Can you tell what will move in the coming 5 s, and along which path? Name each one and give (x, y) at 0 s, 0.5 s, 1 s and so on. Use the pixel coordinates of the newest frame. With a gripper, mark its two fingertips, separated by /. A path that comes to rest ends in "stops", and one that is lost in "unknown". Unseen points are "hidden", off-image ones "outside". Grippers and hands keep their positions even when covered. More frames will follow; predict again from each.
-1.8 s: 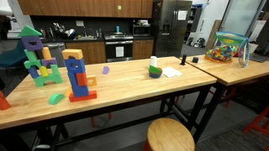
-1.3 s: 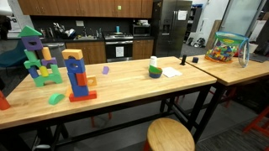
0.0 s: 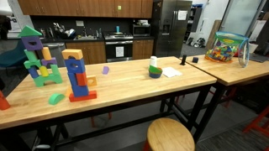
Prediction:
black robot gripper: outside outside outside outside (15, 47)/(33, 40) (2, 48)/(20, 41) (9, 48)/(27, 41) (26, 46)/(43, 40) (38, 44)/(53, 38) (48, 48)/(62, 42) (53, 51)/(67, 45)

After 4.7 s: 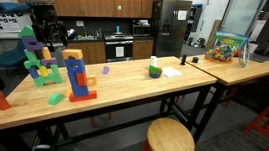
black robot gripper: (52, 51)/(66, 45) (54, 51)/(68, 45) (57, 52)/(70, 46) (59, 52)/(72, 46) (59, 53)/(73, 47) (60, 53)/(73, 47) (60, 53)/(73, 47) (60, 53)/(73, 47) (60, 53)/(73, 47) (60, 53)/(73, 47) (62, 56)/(75, 49)

